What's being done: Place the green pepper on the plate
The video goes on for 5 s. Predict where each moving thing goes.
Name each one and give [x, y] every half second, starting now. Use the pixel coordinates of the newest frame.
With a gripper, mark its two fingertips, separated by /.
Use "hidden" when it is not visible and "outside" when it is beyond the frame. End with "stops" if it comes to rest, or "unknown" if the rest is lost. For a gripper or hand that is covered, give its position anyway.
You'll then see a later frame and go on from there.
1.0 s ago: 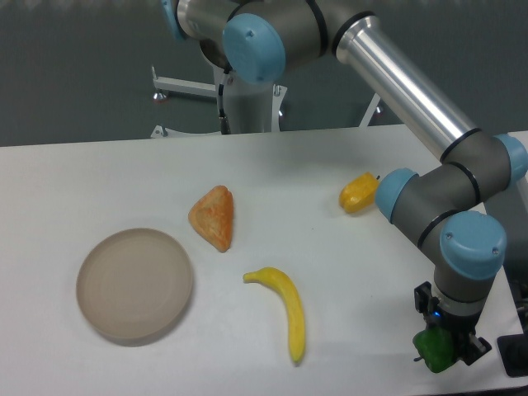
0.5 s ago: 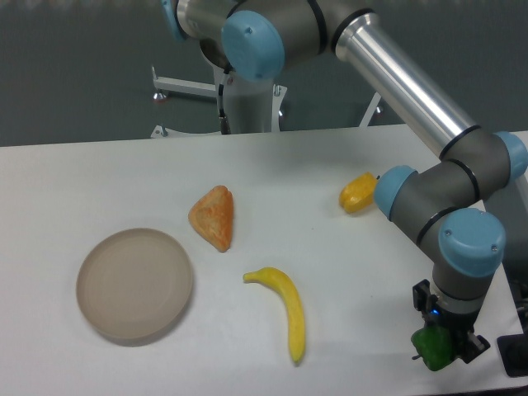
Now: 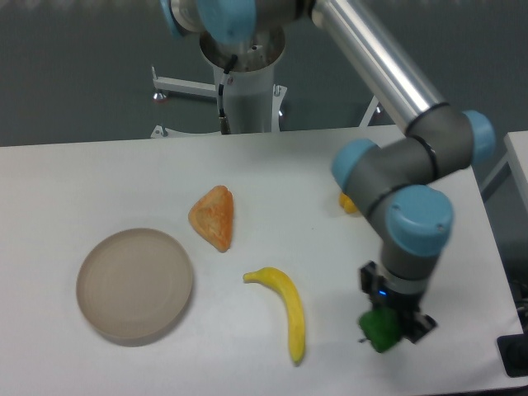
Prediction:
green bell pepper: [383, 327] [288, 294] [197, 276] [148, 275] [139, 277] stops
gripper: [400, 335]/[387, 320] [300, 292]/[287, 280] [205, 274]/[192, 264] [151, 273]/[137, 265] [148, 278]/[135, 270] [147, 278]/[135, 270] [147, 279]/[135, 271] [148, 280]/[135, 271] [154, 282]/[128, 264] [163, 276]/[132, 251] [259, 260]/[228, 232]

